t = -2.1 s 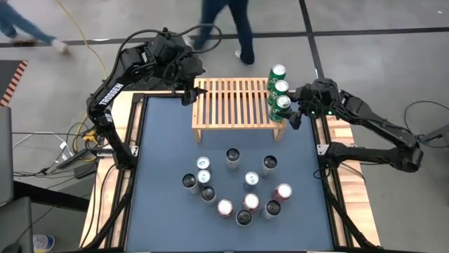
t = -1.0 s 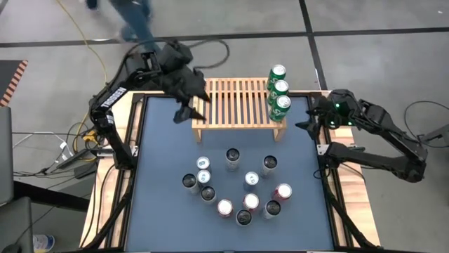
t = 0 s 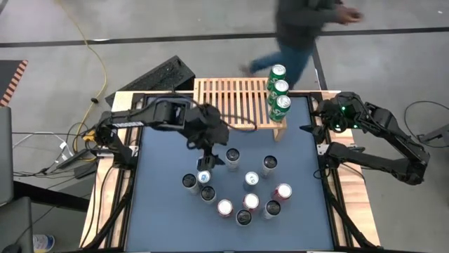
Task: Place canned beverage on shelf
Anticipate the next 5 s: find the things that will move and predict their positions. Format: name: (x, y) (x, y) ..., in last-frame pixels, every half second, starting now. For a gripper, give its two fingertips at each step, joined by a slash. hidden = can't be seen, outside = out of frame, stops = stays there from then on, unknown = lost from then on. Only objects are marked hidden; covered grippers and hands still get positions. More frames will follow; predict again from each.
tall silver can with black lid: (233, 159) (233, 159) (233, 159) (233, 159) (233, 159) (233, 159) (233, 159) (233, 159) (233, 159) (233, 159) (242, 155)
robot's left gripper: (227, 147)/(225, 166) (231, 181)/(226, 202) (224, 188)/(220, 208) (216, 187)/(213, 206) (231, 151)/(231, 170) (238, 146)/(238, 163) (235, 147)/(235, 163) (235, 148)/(238, 163) (233, 147)/(237, 162) (235, 151)/(238, 162) (245, 147)/(247, 158)

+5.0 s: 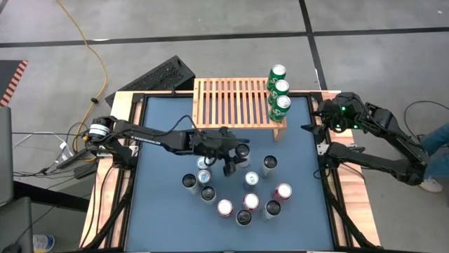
tall silver can with black lid: (242, 155) (243, 123) (237, 103) stops
robot's left gripper: (245, 147)/(247, 158) (245, 111)/(249, 122) (238, 93)/(242, 103) (236, 94)/(240, 106) (237, 90)/(239, 104) (235, 87)/(236, 101) (227, 79)/(230, 94) (220, 76)/(224, 90) (214, 65)/(218, 81) (212, 62)/(216, 77) (210, 65)/(213, 79)
robot's right gripper: (303, 125)/(310, 115) (302, 124)/(309, 114) (301, 124)/(308, 113) (297, 122)/(304, 112) (294, 120)/(301, 109) (295, 105)/(302, 94) (268, 91)/(274, 76) (240, 96)/(242, 80) (237, 86)/(240, 69) (239, 80)/(243, 62) (252, 81)/(256, 63)

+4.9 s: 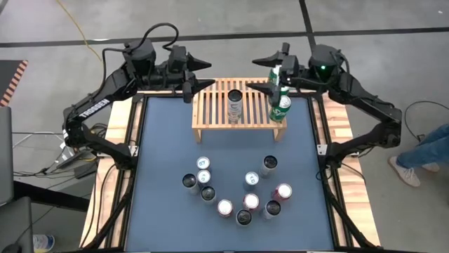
tall silver can with black lid: (235, 106) (235, 106) (235, 106) (235, 106) (235, 106) (238, 101) (243, 94) (250, 83) (259, 72) stops
robot's left gripper: (211, 65)/(215, 79) (198, 60)/(202, 77) (195, 63)/(200, 79) (195, 63)/(200, 79) (195, 64)/(199, 79) (195, 64)/(199, 80) (194, 63)/(199, 79) (194, 63)/(199, 78) stops
robot's right gripper: (249, 80)/(253, 61) (246, 88)/(250, 70) (232, 97)/(235, 77) (230, 100)/(234, 81) (230, 103)/(233, 86) (232, 99)/(234, 91) (239, 91)/(241, 83) (252, 70)/(254, 63) (260, 63)/(262, 56) (255, 68)/(257, 61) (258, 68)/(259, 61)

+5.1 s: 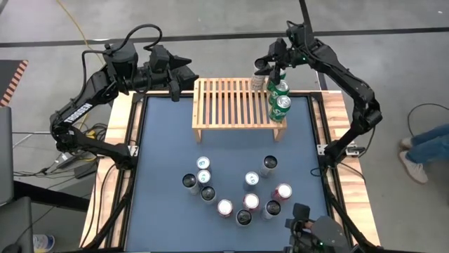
robot's left gripper: (192, 60)/(199, 75) (192, 60)/(199, 75) (192, 60)/(199, 75) (194, 73)/(199, 88) (192, 121)/(196, 137) (190, 155)/(198, 168) (183, 165)/(191, 178) (187, 171)/(194, 184) (191, 173)/(197, 187) (192, 177)/(198, 190) (186, 175)/(194, 182)
robot's right gripper: (258, 68)/(259, 61) (258, 71)/(260, 61) (258, 72)/(260, 60) (261, 61)/(265, 46) (275, 42)/(281, 23) (276, 44)/(281, 26) (274, 44)/(279, 28) (274, 44)/(279, 29) (274, 48)/(279, 33) stops

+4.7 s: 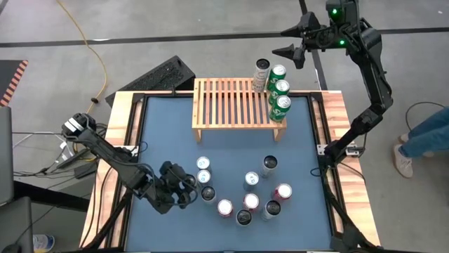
tall silver can with black lid: (191, 184) (182, 178) (179, 149) (195, 134) (211, 118) (224, 103) (212, 91) (206, 98) (203, 103) (202, 103) (204, 100)
robot's left gripper: (190, 178)/(196, 188) (179, 168)/(188, 174) (175, 140)/(186, 142) (184, 106)/(194, 115) (215, 101)/(211, 115) (224, 85)/(215, 94) (211, 75)/(208, 86) (209, 89)/(203, 100) (207, 93)/(202, 104) (206, 92)/(203, 104) (207, 85)/(205, 97)
robot's right gripper: (274, 49)/(279, 34) (275, 51)/(280, 37) (275, 52)/(280, 37) (275, 53)/(280, 38) (275, 54)/(280, 38) (269, 62)/(272, 47) (263, 57)/(267, 42) stops

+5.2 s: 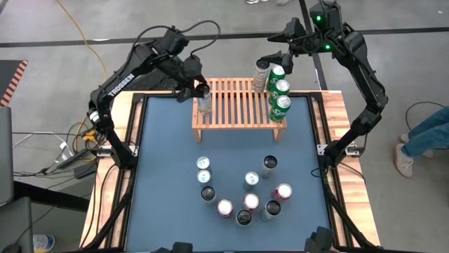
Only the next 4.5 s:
tall silver can with black lid: (204, 98) (204, 97) (204, 97) (204, 97) (204, 97) (204, 97) (204, 97) (206, 94) (216, 78) (227, 61)
robot's left gripper: (208, 84)/(206, 97) (206, 73)/(206, 89) (196, 59)/(199, 77) (188, 58)/(192, 77) (187, 60)/(192, 78) (187, 60)/(192, 78) (187, 60)/(192, 78) (186, 58)/(191, 76) (177, 47)/(190, 61) (205, 55)/(218, 67)
robot's right gripper: (263, 56)/(267, 41) (245, 63)/(247, 48) (212, 80)/(212, 63) (201, 90)/(200, 74) (200, 94)/(199, 80) (201, 94)/(201, 80) (202, 94)/(202, 83) (202, 90)/(203, 84) (214, 63)/(218, 58) (227, 50)/(233, 46)

